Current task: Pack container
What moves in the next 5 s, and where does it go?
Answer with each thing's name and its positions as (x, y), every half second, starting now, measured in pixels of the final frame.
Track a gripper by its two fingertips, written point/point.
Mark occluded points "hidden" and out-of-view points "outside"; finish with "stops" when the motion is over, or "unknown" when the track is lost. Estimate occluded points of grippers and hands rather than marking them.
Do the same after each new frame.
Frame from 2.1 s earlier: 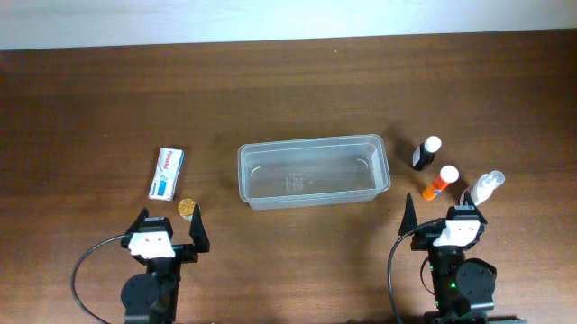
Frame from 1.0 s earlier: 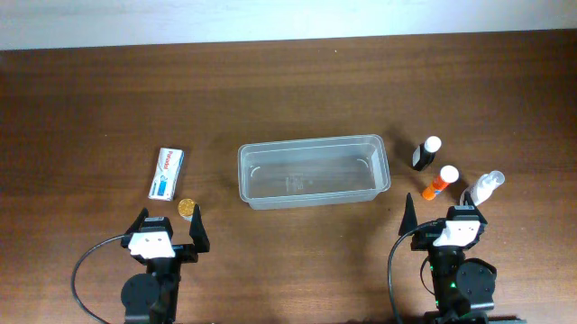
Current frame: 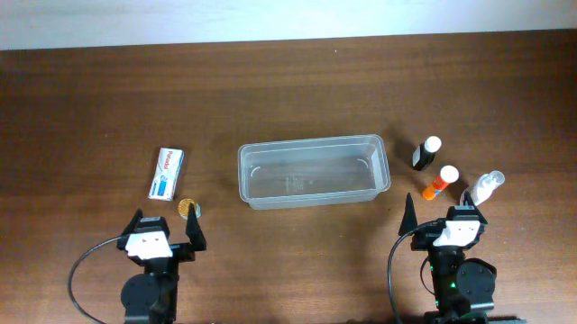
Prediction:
dark bottle with white cap: (426, 154) (426, 154) (426, 154) (426, 154) (426, 154) (426, 154) (426, 154) (426, 154) (424, 144) hidden (366, 157)
left gripper: (139, 209)/(191, 203) (134, 211)/(186, 202) (124, 203)/(178, 193) (133, 193)/(186, 187) (142, 182)/(195, 181) stops
right gripper: (408, 193)/(467, 192) (408, 193)/(467, 192) (410, 191)/(470, 187) (412, 171)/(464, 170) (414, 151)/(458, 152) (416, 146)/(449, 149) (421, 146)/(443, 149) (420, 146)/(441, 150) (418, 134)/(439, 139) (373, 141)/(395, 141) (358, 151)/(380, 152)

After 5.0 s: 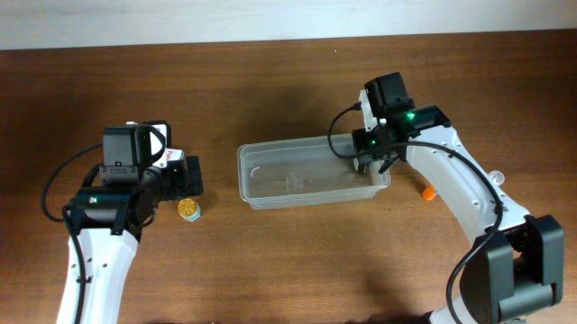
orange tube with white cap: (440, 183) (440, 183) (440, 183) (441, 183) (446, 184) (425, 154) (397, 165) (375, 174) stops
right gripper: (358, 151)/(380, 152) (381, 158)/(411, 161) (405, 164)/(442, 169) (425, 170)/(463, 176) (436, 173)/(461, 179) (422, 151)/(444, 156) (391, 160)/(413, 163) (376, 160)/(403, 163) (429, 141)/(473, 149) (481, 162)/(520, 183) (477, 172)/(504, 187)

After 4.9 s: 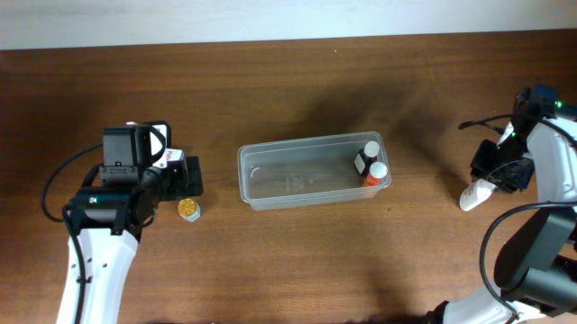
white bottle with clear cap: (481, 190) (477, 183) (444, 152) (370, 134) (359, 146) (350, 159) (342, 163) stops
left gripper: (144, 180)/(197, 180) (144, 180)/(197, 180) (144, 180)/(197, 180) (144, 180)/(197, 180) (144, 180)/(197, 180) (144, 180)/(197, 180) (144, 180)/(197, 180) (146, 180)/(198, 180) (162, 195)/(205, 192) (179, 194)/(209, 190) (199, 155)/(223, 155)
right gripper: (477, 172)/(505, 187) (474, 166)/(497, 178) (437, 140)/(462, 147) (363, 129)/(387, 128) (348, 138)/(373, 136) (342, 144)/(370, 141) (392, 118)/(436, 120) (435, 153)/(485, 166) (432, 183)/(482, 199) stops

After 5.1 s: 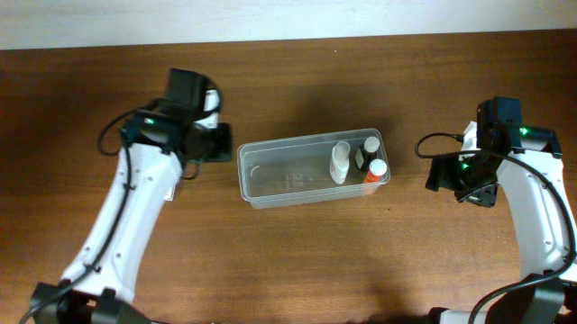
white and blue Panadol box: (166, 174) (166, 174) (166, 174) (166, 174) (166, 174) (165, 175) (162, 178) (230, 145) (288, 162) (290, 168) (287, 174)
left gripper: (202, 149)/(225, 150) (290, 165)/(312, 171) (298, 168)/(323, 175) (255, 162)/(289, 168) (165, 165)/(202, 159) (144, 170)/(180, 165) (147, 174)/(175, 171) (217, 140)/(243, 147) (278, 157)/(301, 169) (260, 149)/(287, 162) (235, 139)/(269, 152)

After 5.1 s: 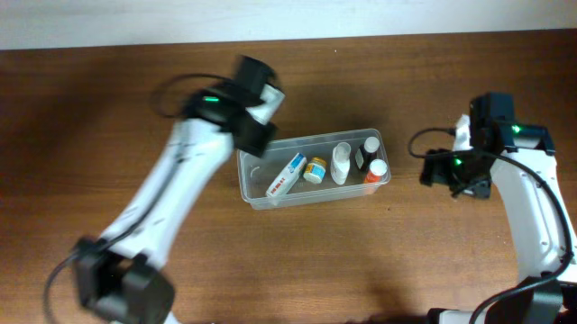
left gripper: (229, 136)/(264, 149) (155, 124)/(205, 123) (145, 179)/(198, 176) (144, 244)/(198, 242) (144, 244)/(198, 242) (144, 244)/(198, 242) (143, 241)/(198, 238) (140, 237)/(198, 232) (136, 225)/(194, 220) (133, 206)/(189, 203) (138, 204)/(194, 204)
right gripper: (426, 179)/(477, 191) (412, 153)/(465, 156) (416, 188)/(470, 194) (417, 234)/(472, 242) (406, 211)/(463, 208) (400, 197)/(457, 187) stops

